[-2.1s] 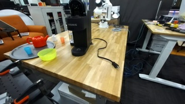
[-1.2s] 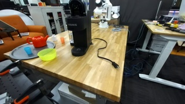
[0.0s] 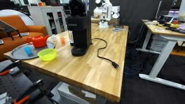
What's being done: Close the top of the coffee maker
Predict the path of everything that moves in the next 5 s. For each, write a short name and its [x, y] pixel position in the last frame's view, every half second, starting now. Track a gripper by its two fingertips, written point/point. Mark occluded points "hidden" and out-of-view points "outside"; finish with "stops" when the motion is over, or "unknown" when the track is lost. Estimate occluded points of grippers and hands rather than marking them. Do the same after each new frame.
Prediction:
black coffee maker lid with silver handle: [78, 6] [78, 6] [78, 6] [78, 6] [77, 7] [76, 8] [76, 9] [76, 11] [76, 14] stops
black robot gripper: outside outside outside outside outside outside outside [70, 6]/[72, 5] [65, 13]/[68, 11] outside outside

